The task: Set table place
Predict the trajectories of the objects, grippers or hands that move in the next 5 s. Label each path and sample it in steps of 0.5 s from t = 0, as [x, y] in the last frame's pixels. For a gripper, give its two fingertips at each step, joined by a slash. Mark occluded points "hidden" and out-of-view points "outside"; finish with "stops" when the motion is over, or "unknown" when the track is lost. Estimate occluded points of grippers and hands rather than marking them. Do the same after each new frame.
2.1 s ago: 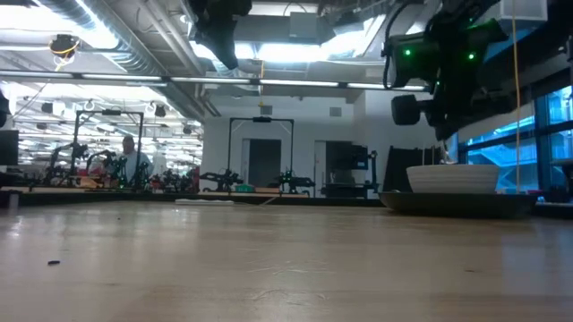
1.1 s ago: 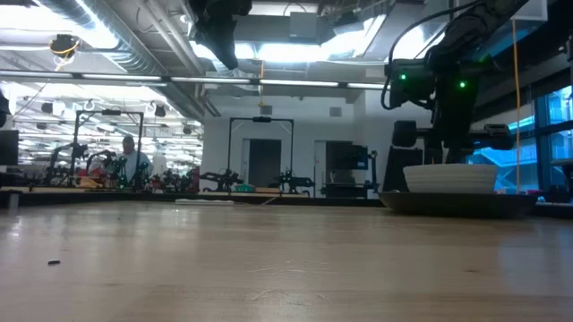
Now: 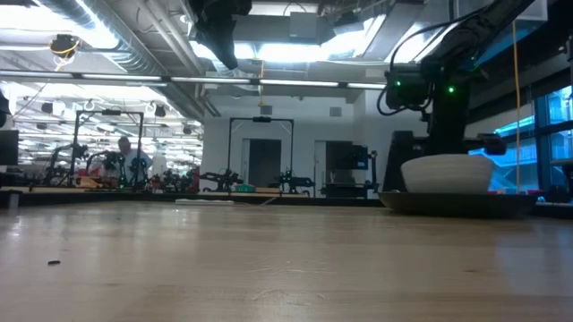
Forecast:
white-handled spoon: hidden hidden hidden hidden hidden [436, 158] [446, 161] [449, 162] [449, 164] hidden hidden
robot's right gripper: [438, 181]/[443, 181] [436, 182]/[440, 182] [434, 187]/[439, 187] [430, 186]/[446, 187] [421, 180]/[437, 182] [420, 173]/[437, 175] [436, 180]/[455, 181] [436, 184]/[455, 186] [440, 190]/[460, 192] [426, 157]/[434, 158] [430, 141]/[431, 141]

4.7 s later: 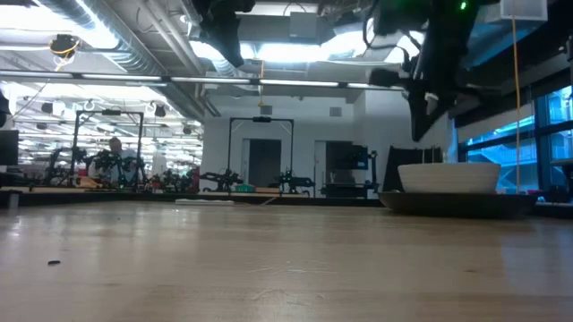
robot's left gripper: [239, 67]/[241, 65] [239, 67]/[241, 65] [239, 67]/[241, 65] [239, 67]/[241, 65] [239, 67]/[241, 65] [237, 68]/[239, 66] [211, 104]/[212, 102] [216, 161]/[217, 159] [220, 187]/[219, 185] [218, 189]/[218, 187] [210, 205]/[210, 202]
robot's right gripper: [415, 140]/[416, 141] [445, 151]/[446, 151] [443, 175]/[443, 175] [453, 175]/[453, 175] [457, 175]/[457, 175] [365, 163]/[371, 165] [286, 42]/[292, 50] outside outside stops

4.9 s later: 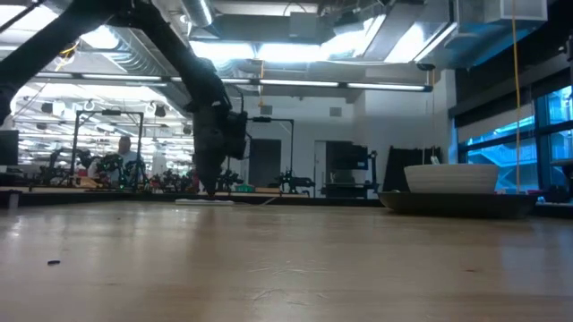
white-handled fork: [225, 202] [226, 202] [227, 202] [227, 202] [225, 202] [225, 202] [229, 198] [251, 170] [281, 143] [299, 140] [338, 147]
robot's left gripper: [214, 197]/[214, 194] [219, 199]/[219, 197] [229, 190]/[228, 189] [225, 202]/[224, 201] [224, 204]/[222, 202] [227, 205]/[226, 204] [227, 204]/[227, 204] [261, 168]/[262, 168] [281, 143]/[281, 143] [306, 137]/[306, 136] [341, 142]/[342, 142]

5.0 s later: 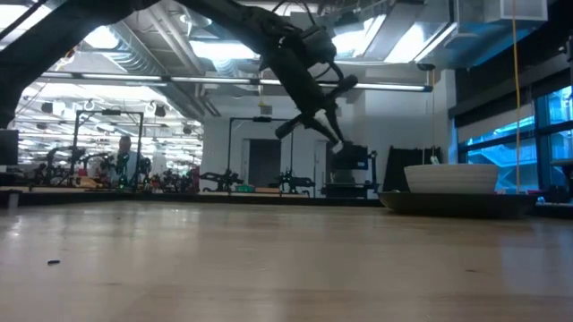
white-handled fork: [338, 147] [348, 163] [321, 174] [251, 150] [217, 151] [200, 165] [181, 183] [167, 205] [162, 215] stops
robot's left gripper: [341, 142]/[342, 142] [345, 157]/[346, 157] [328, 173]/[329, 172] [259, 154]/[260, 154] [245, 148]/[246, 148] [214, 175]/[216, 175] [199, 177]/[200, 177] [181, 206]/[182, 206] [170, 216]/[181, 215] [167, 216]/[179, 215] [165, 194]/[177, 193]

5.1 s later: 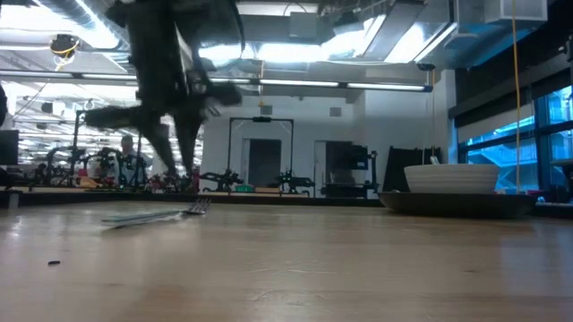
robot's left gripper: [174, 177]/[185, 175] [186, 139]/[197, 136] [183, 145]/[193, 141] [253, 54]/[258, 47] outside outside outside outside stops
robot's right gripper: outside outside outside [506, 90]/[504, 93] [485, 146]/[483, 147] [466, 172]/[465, 173] [446, 180]/[446, 181] [441, 183]/[440, 184] [437, 198]/[437, 198] [429, 188]/[429, 189] [431, 188]/[431, 189]

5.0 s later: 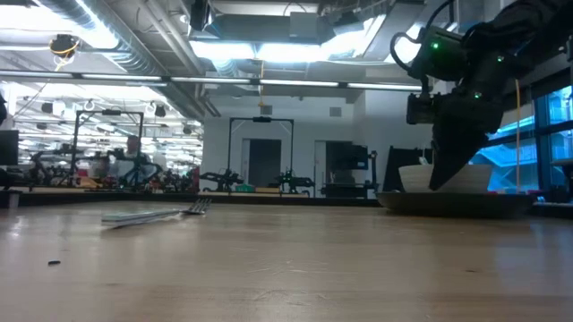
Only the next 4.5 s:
white ribbed bowl: [445, 182] [449, 182] [449, 182] [449, 182] [449, 182] [447, 182] [446, 182] [444, 182] [448, 182] [427, 166]
dark round plate: [456, 205] [457, 205] [457, 205] [457, 205] [456, 205] [453, 204] [451, 204] [452, 204] [455, 205] [421, 185]
white-handled spoon: [432, 172] [434, 172] [435, 172] [435, 172] hidden hidden [432, 172] [424, 171] [432, 169] [392, 161]
robot's right gripper: [431, 188]/[431, 189] [438, 198]/[438, 199] [431, 196]/[431, 196] [427, 190]/[427, 190] [408, 175]/[411, 175] [416, 192]/[417, 192] [416, 189]/[418, 188] [435, 206]/[438, 205] [434, 204]/[435, 204] [400, 169]/[400, 170]

